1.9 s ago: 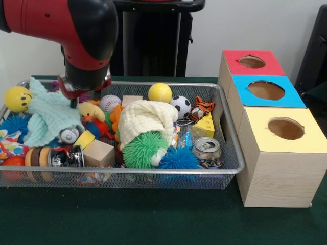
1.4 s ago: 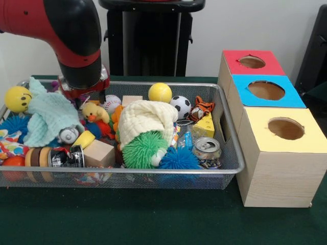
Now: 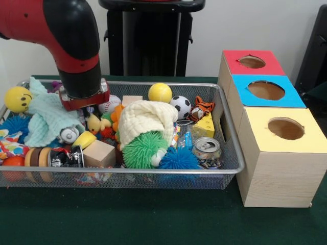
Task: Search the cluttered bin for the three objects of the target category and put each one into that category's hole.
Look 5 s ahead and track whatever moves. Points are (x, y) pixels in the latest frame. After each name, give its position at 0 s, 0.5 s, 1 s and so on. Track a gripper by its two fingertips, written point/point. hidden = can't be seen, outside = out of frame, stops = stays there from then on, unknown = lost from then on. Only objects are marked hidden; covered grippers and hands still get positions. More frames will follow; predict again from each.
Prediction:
yellow plush duck: (97, 124) (115, 109) (138, 85) (159, 68) (192, 61) (223, 67) (230, 64) (231, 47) (232, 24) (232, 27) (233, 51)
gripper: (91, 125)/(90, 125) (101, 117)/(100, 117) (128, 88)/(127, 89) (151, 70)/(150, 70) (179, 56)/(179, 56) (215, 66)/(214, 67) (224, 65)/(223, 65) (224, 51)/(224, 51) (228, 17)/(227, 17) (227, 17)/(226, 17) (228, 52)/(227, 52)

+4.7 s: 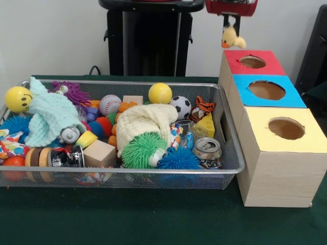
yellow plush duck: (232, 38) (233, 59) (234, 63) (235, 63) (235, 62) (239, 63) (252, 60) (255, 54) (254, 54) (253, 54) (250, 56)
gripper: (227, 48)/(227, 48) (230, 62)/(229, 62) (231, 62)/(230, 62) (230, 60)/(230, 60) (232, 59)/(232, 59) (240, 59)/(240, 59) (253, 54)/(252, 54) (249, 51)/(248, 50) (249, 51)/(246, 50) (254, 52)/(238, 49) (248, 52)/(232, 49)

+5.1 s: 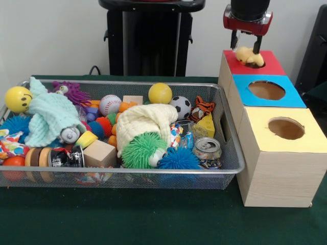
yellow plush duck: (249, 56) (243, 56) stops
gripper: (249, 52)/(233, 49) (237, 54)/(221, 51) (229, 59)/(213, 56) (224, 67)/(208, 63) (224, 67)/(208, 63) (212, 70)/(196, 66) (191, 73)/(176, 69) (188, 80)/(172, 76) (192, 98)/(177, 95) (201, 107)/(185, 104) (206, 107)/(190, 105)

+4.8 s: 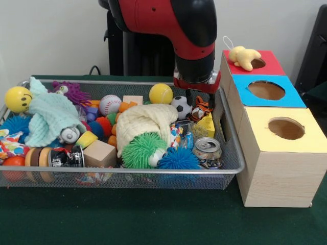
striped plush tiger: (201, 109) (201, 109) (201, 109) (201, 109) (198, 110) (194, 111) (189, 110) (183, 95) (179, 68) (185, 58) (202, 60)
small soccer ball: (181, 108) (181, 108) (181, 107) (181, 107) (177, 111) (173, 114) (170, 114) stops
gripper: (206, 107)/(190, 105) (206, 107)/(190, 105) (206, 107)/(190, 105) (206, 104)/(191, 102) (200, 111)/(185, 108) (195, 117)/(182, 114) (188, 115)/(187, 115) (182, 100)/(181, 100) (181, 65)/(179, 65) (184, 58)/(183, 58) (212, 61)/(210, 61)

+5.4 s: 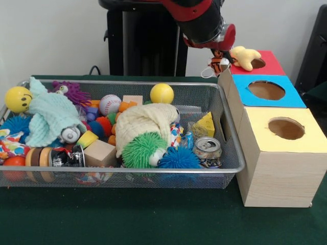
yellow plush duck: (245, 57) (245, 57) (244, 57) (244, 57) (244, 57) (245, 57) (247, 57) (250, 58) stops
striped plush tiger: (220, 63) (220, 64) (220, 55) (224, 40) (225, 43) (224, 55) (226, 62) (229, 62) (231, 61) (235, 56) (240, 46)
gripper: (222, 62)/(221, 62) (221, 63)/(220, 62) (220, 58)/(219, 58) (225, 37)/(224, 37) (226, 41)/(225, 41) (224, 56)/(223, 56) (227, 61)/(226, 61) (230, 61)/(229, 61) (232, 60)/(231, 60) (234, 59)/(232, 59) (240, 45)/(238, 45)

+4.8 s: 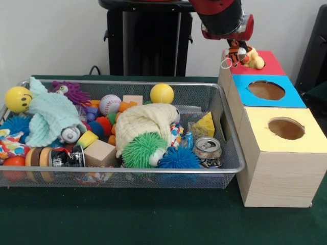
striped plush tiger: (238, 53) (244, 37) (244, 37) (240, 51) (238, 59) (238, 61) (239, 61) (240, 61) stops
gripper: (237, 52)/(236, 52) (243, 36)/(242, 36) (243, 37)/(242, 37) (240, 46)/(238, 46) (238, 60)/(237, 60) (239, 63)/(238, 62) stops

